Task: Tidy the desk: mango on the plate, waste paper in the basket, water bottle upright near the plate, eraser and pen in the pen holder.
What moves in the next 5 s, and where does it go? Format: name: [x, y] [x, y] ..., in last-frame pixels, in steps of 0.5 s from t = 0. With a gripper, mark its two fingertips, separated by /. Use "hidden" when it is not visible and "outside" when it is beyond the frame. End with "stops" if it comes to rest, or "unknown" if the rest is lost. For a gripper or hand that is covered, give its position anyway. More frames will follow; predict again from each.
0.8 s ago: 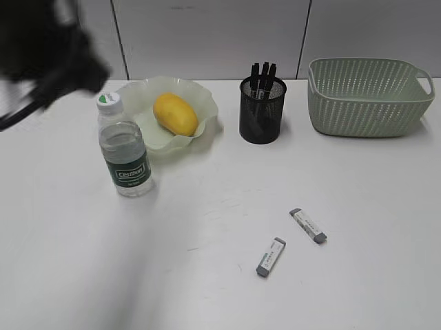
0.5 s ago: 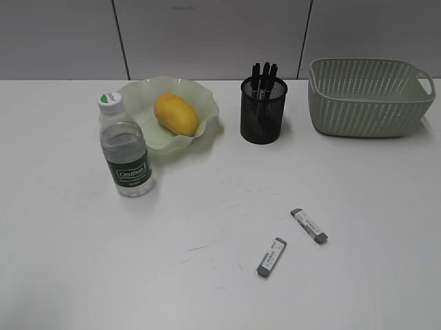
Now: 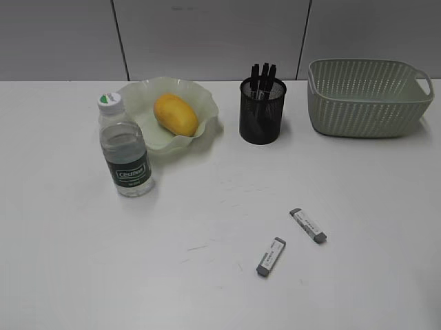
grey and white eraser: [308, 225] [307, 222] [283, 145] hidden [262, 95] [260, 98] [260, 98] [260, 98] [260, 98] [260, 98] hidden
grey and white eraser: [271, 257] [271, 257] [271, 257] [271, 257] [271, 257] [271, 257] [272, 256] [273, 250] [275, 244] hidden [272, 72]
robot's left gripper: outside outside outside outside outside outside [45, 83]/[53, 87] [253, 202]/[286, 228] [266, 238]/[280, 249] [292, 35]/[301, 38] [266, 67]/[281, 71]
robot's right gripper: outside [305, 201]/[326, 194] [284, 198]/[292, 195] [252, 29]/[262, 27] [257, 44]/[285, 36] outside outside stops

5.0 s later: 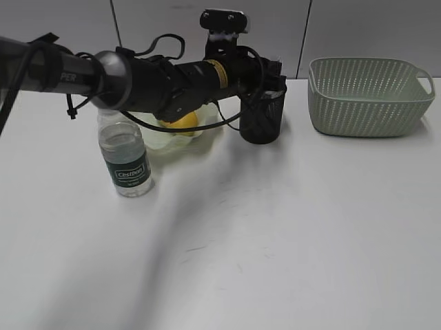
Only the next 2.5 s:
grey and white eraser: [274, 70] [260, 93] stops
robot's left gripper: [268, 68]/[280, 71] [175, 47]/[191, 55] outside stops

